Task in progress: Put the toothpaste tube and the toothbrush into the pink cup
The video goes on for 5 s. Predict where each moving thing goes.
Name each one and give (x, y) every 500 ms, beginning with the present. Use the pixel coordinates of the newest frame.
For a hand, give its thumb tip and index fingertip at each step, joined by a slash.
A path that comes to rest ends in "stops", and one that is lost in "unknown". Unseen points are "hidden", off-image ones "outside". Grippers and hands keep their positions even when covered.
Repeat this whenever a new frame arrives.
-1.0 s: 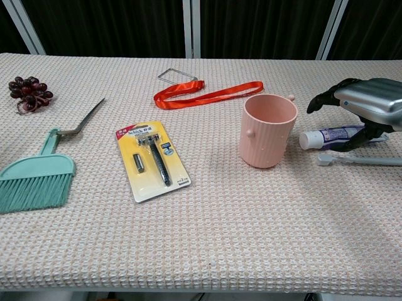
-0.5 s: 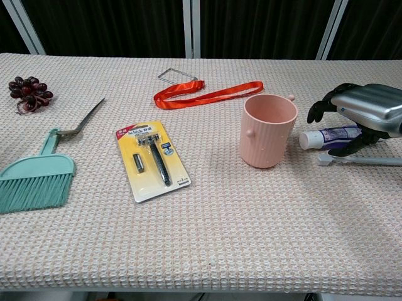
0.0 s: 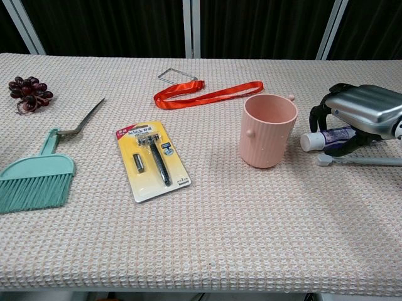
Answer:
purple toothpaste tube with white cap: (343, 137) (346, 128) (347, 69) (297, 33) (268, 60) (266, 92) (262, 106) (256, 113) stops
black and silver robot hand: (326, 152)/(314, 131) (325, 137)/(319, 115) (329, 60)/(330, 43) (290, 4)/(294, 0) (262, 37)/(270, 24) (258, 76)/(267, 59) (254, 93)/(263, 77) (254, 100)/(261, 79) (264, 97)/(264, 66) (303, 97)/(299, 53) (349, 129)/(339, 88)

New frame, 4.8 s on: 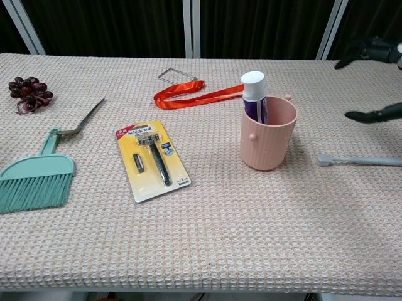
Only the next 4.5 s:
light gray toothbrush: (363, 161) (363, 161) (363, 161) (363, 161) (363, 161) (372, 139) (380, 64) (322, 30) (283, 40) (273, 78)
black and silver robot hand: (346, 114)/(335, 67) (354, 151)/(345, 119) (359, 170)/(354, 151) (361, 166)/(360, 155) (360, 166)/(363, 157) (371, 146)/(377, 138) (378, 74)/(384, 63) (315, 34)/(321, 24) (278, 41)/(282, 32) (265, 83)/(271, 68)

